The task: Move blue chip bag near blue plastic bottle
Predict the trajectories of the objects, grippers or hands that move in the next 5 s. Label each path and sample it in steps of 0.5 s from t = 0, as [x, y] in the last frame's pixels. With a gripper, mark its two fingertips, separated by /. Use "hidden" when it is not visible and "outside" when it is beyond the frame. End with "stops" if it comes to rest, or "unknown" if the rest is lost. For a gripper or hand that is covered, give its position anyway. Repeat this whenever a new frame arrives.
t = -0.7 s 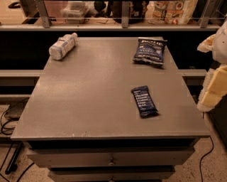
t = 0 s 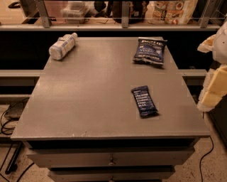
robot gripper with yellow fingers: [201, 108]/[198, 49] [193, 100]/[195, 42] [184, 92]/[193, 36] [176, 84]/[189, 32] [166, 76]/[183, 30] [156, 67]/[176, 29] [151, 63]/[171, 31] [147, 61]/[168, 34] [145, 60]/[167, 36] [143, 60]/[166, 38] [143, 61]/[165, 42]

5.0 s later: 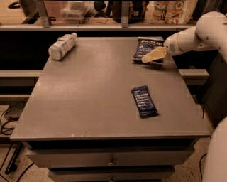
blue chip bag: [150, 51] [149, 49] [145, 44] [139, 37] [133, 30] [133, 37] [120, 41] [107, 43] [96, 44] [87, 44] [84, 44]
robot gripper with yellow fingers: [143, 61]/[165, 42] [143, 58]/[153, 48] [140, 51]/[146, 45] [135, 44]/[141, 38] [131, 36]/[135, 31] [130, 42]/[135, 36] [118, 45]/[123, 39] [106, 46]/[110, 41] [95, 47]/[99, 41] [86, 46]/[90, 41] [84, 46]/[87, 41]

